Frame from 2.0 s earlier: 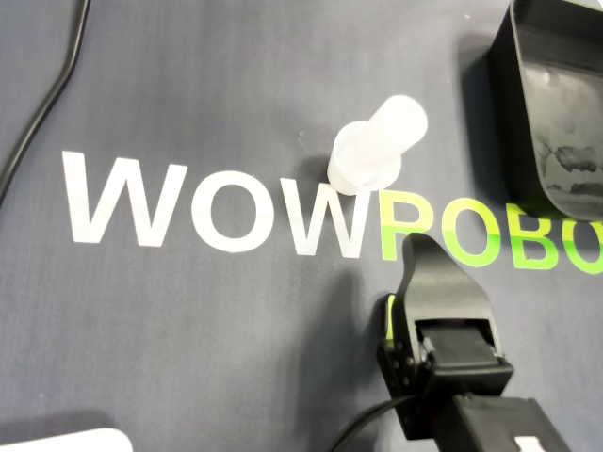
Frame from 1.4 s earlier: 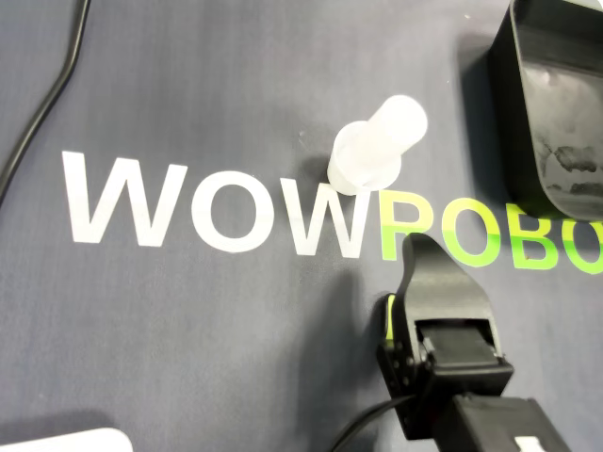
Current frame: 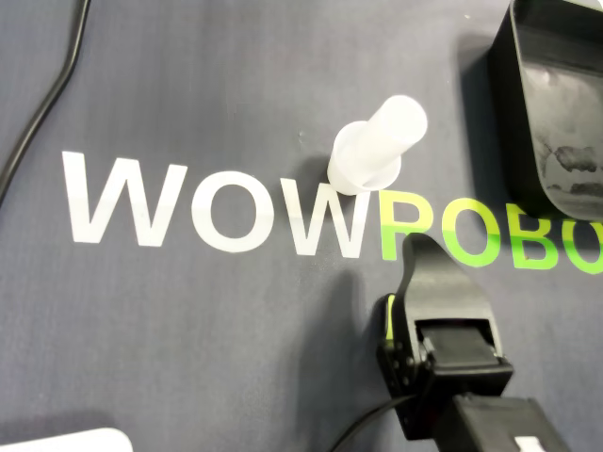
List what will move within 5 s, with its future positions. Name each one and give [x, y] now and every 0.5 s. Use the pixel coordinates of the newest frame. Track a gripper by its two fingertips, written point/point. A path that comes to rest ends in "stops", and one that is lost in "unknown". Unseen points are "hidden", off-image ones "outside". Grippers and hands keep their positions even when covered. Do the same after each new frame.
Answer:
gripper: [388, 266]/[382, 300] [388, 266]/[382, 300] [388, 266]/[382, 301] [387, 266]/[382, 301] [378, 266]/[374, 300] [412, 180]/[403, 220] [444, 98]/[472, 126] [434, 48]/[489, 60] [383, 86]/[432, 93] [359, 110]/[403, 116] [338, 117]/[377, 121]

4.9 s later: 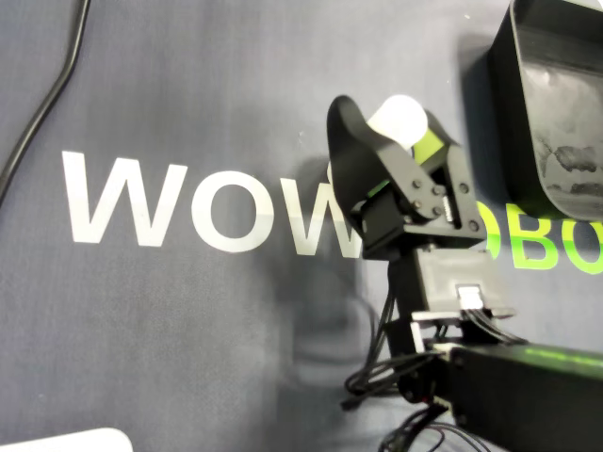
white cylinder: [383, 140] [386, 139] [396, 145] [406, 150] [415, 147] [471, 103] [592, 4] hidden hidden hidden [557, 54]
translucent plastic cup: [364, 158] [364, 158] [371, 162] [377, 166] stops
gripper: [340, 114]/[380, 118] [355, 114]/[387, 119] [369, 114]/[390, 117] [382, 116]/[388, 117] [382, 114]/[389, 115] [440, 39]/[447, 42] outside outside outside outside outside

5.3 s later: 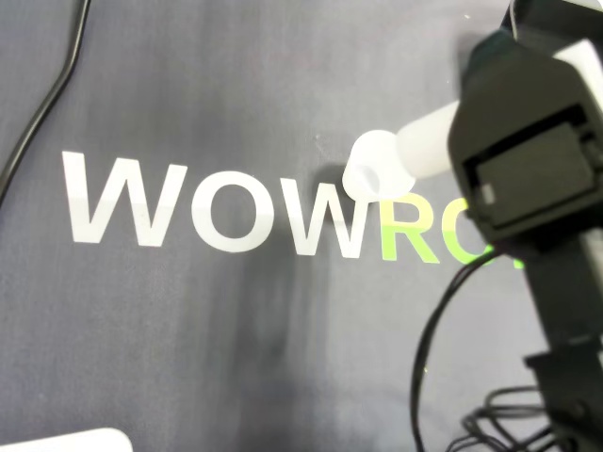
white cylinder: [504, 115] [471, 107] [442, 114] [422, 122] [415, 134] stops
translucent plastic cup: [379, 167] [379, 167] [380, 166] [386, 160] [391, 156] stops
gripper: [470, 53]/[477, 58] [433, 56]/[441, 57] [401, 70]/[409, 71] [386, 89]/[394, 89] [378, 77]/[401, 80] outside/[485, 2] [461, 122]/[446, 165] [403, 243]/[395, 277] [393, 263]/[387, 296] stops

